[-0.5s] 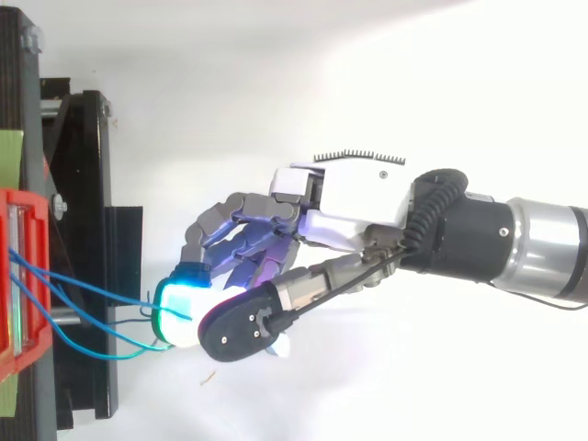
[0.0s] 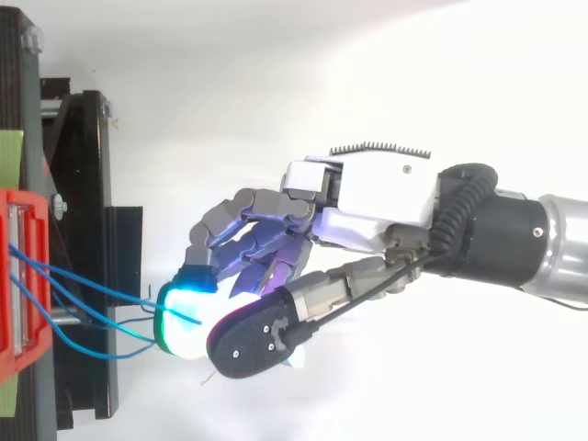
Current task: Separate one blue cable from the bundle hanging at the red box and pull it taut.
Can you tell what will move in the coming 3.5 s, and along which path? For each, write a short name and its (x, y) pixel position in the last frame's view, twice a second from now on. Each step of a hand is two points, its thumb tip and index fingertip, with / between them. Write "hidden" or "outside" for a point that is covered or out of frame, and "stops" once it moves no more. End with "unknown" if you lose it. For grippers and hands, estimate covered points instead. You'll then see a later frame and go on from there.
five-fingered robot hand: (214, 354)/(186, 346) (212, 351)/(187, 341) (209, 349)/(189, 335) stops

